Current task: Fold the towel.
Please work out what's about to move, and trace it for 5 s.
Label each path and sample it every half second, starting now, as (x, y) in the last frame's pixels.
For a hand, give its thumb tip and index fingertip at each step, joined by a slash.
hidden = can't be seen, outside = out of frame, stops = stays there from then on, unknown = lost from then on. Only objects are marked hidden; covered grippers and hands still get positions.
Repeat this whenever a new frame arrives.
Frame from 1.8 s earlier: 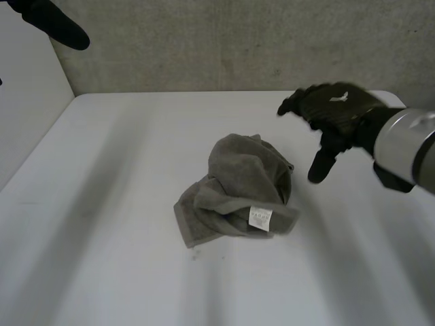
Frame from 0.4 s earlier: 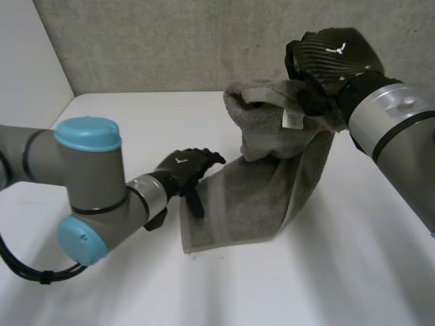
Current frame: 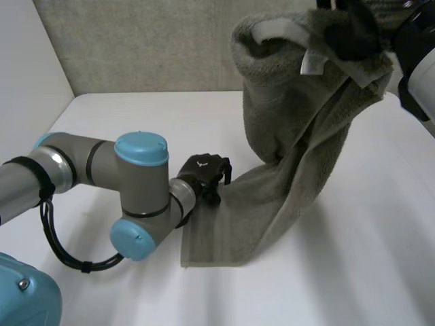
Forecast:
grey towel: (289, 139) (272, 92) (248, 225) (258, 186) (286, 156) (298, 144) (279, 160) (252, 189) (234, 194) (221, 184) (205, 180)
left robot hand: (215, 202)/(228, 182) (152, 80)/(164, 67) (185, 283)/(201, 260) (190, 231)/(212, 195) (197, 206)/(220, 165) (226, 206)/(241, 167) (231, 209)/(242, 177) (210, 211)/(224, 187) (204, 181)/(221, 157) (201, 138)/(219, 110) (167, 129)/(182, 100)
right robot hand: (330, 39)/(322, 12) (353, 54)/(346, 24) (362, 210)/(344, 190) (364, 104)/(353, 79) outside outside outside (348, 178)/(336, 125) (308, 198)/(293, 143) (255, 216)/(238, 164) (259, 171)/(248, 149)

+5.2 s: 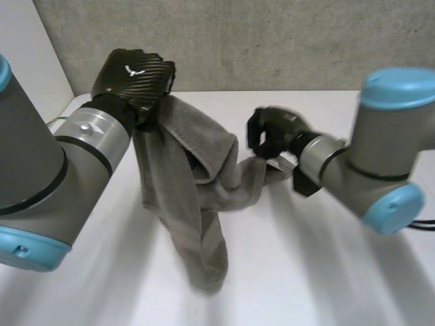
grey towel: (198, 178) (193, 198) (203, 206) (216, 210) (225, 199) (232, 184) (240, 183) (244, 188) stops
left robot hand: (154, 125)/(167, 96) (154, 145)/(169, 119) (155, 164)/(169, 140) (156, 182)/(169, 161) (161, 199)/(174, 179) (167, 216)/(181, 196) (152, 211)/(178, 167) (140, 203)/(163, 168) (135, 199)/(152, 176) (131, 196)/(145, 179) (125, 191)/(136, 177)
right robot hand: (260, 153)/(252, 143) (232, 216)/(220, 181) (257, 213)/(243, 183) (295, 194)/(280, 177) (308, 195)/(292, 180) (315, 201)/(299, 186) (341, 199)/(327, 184) (344, 204)/(332, 190) (340, 208)/(329, 195) stops

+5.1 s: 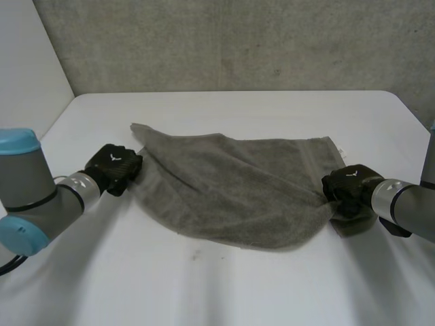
grey towel: (245, 190) (248, 193) (241, 126) (230, 91) (243, 174) (246, 174) (245, 173) (243, 170) (237, 168) (246, 184) (254, 162)
left robot hand: (124, 190)/(135, 177) (101, 197)/(113, 183) (87, 107)/(98, 91) (86, 85)/(95, 67) (111, 209)/(122, 195) (106, 188)/(116, 174) (108, 192)/(117, 177) (109, 195)/(119, 180) (108, 196)/(119, 181) (107, 189)/(117, 176) (105, 159)/(114, 146)
right robot hand: (339, 211)/(328, 198) (360, 206)/(344, 192) (355, 118)/(344, 101) (350, 108)/(339, 90) (346, 183)/(334, 168) (365, 206)/(349, 174) (343, 201)/(332, 175) (329, 190)/(322, 170) (341, 174)/(333, 154) (348, 208)/(336, 188) (355, 162)/(343, 145)

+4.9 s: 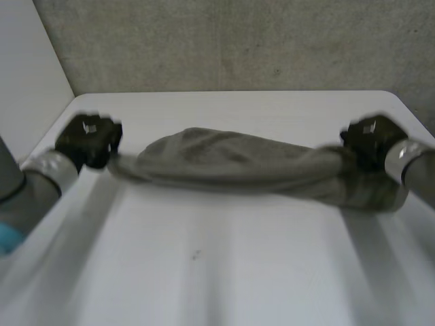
grey towel: (258, 167) (235, 139) (238, 155) (245, 173) (244, 174) (242, 174) (240, 175) (244, 147) (254, 155) (241, 33) (241, 137)
left robot hand: (105, 164)/(114, 152) (104, 135)/(114, 122) (106, 168)/(116, 153) (100, 189)/(110, 173) (86, 176)/(95, 160) (80, 169)/(89, 154) (82, 179)/(90, 164) (42, 80)/(53, 64) (98, 95)/(108, 87) (77, 26)/(88, 24) (81, 154)/(94, 145)
right robot hand: (360, 163)/(347, 146) (335, 157)/(324, 139) (333, 206)/(318, 181) (340, 242)/(323, 211) (344, 244)/(327, 212) (317, 244)/(307, 220) (352, 237)/(341, 217) (421, 81)/(408, 65) (374, 102)/(360, 87) (382, 34)/(370, 22) (391, 149)/(373, 134)

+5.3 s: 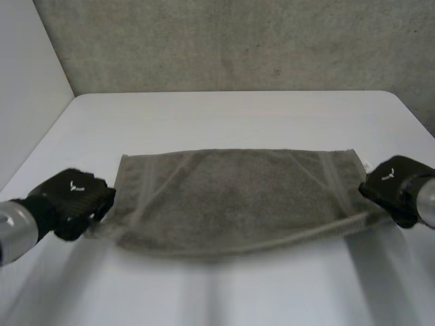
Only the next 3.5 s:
grey towel: (241, 199) (243, 179) (245, 177) (245, 177) (245, 178) (245, 179) (245, 179) (306, 189)
left robot hand: (83, 230)/(97, 218) (119, 156)/(128, 145) (129, 147)/(151, 101) (133, 157)/(152, 103) (136, 166)/(154, 105) (141, 175)/(158, 109) stops
right robot hand: (396, 219)/(374, 202) (340, 156)/(330, 141) (353, 141)/(334, 99) (366, 159)/(351, 126) (380, 178)/(368, 153) (387, 191)/(379, 171) (390, 192)/(380, 171) (434, 158)/(431, 133)

